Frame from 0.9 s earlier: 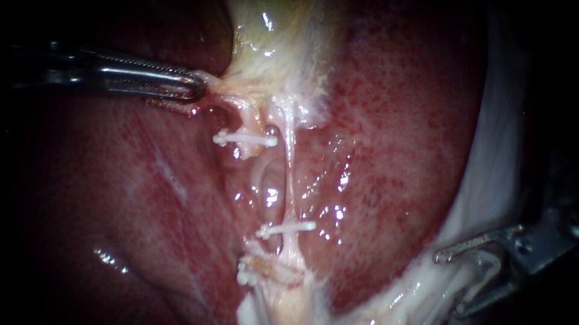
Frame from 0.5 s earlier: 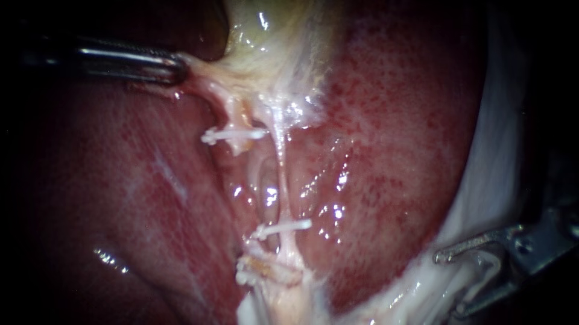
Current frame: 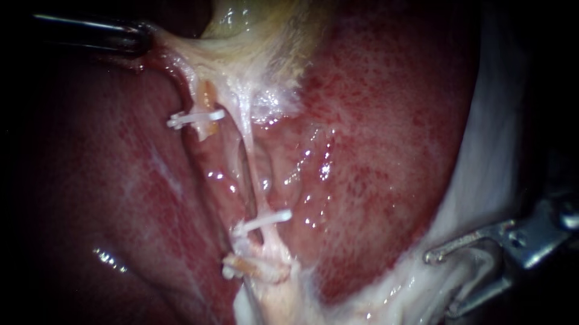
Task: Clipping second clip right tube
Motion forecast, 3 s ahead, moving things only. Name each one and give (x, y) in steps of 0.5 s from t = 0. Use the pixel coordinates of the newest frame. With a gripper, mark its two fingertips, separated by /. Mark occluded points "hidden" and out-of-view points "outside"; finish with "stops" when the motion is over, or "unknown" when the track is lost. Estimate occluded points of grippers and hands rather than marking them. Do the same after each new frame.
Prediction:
white surgical clip: (464, 273) (379, 217) (334, 191) (301, 194) (277, 210) (260, 224) (256, 231)
right gripper: (428, 257)/(450, 313) (340, 198)/(349, 254) (302, 177)/(300, 222) (272, 181)/(269, 223) (245, 200)/(247, 239) (225, 215)/(230, 253) (218, 222)/(224, 261)

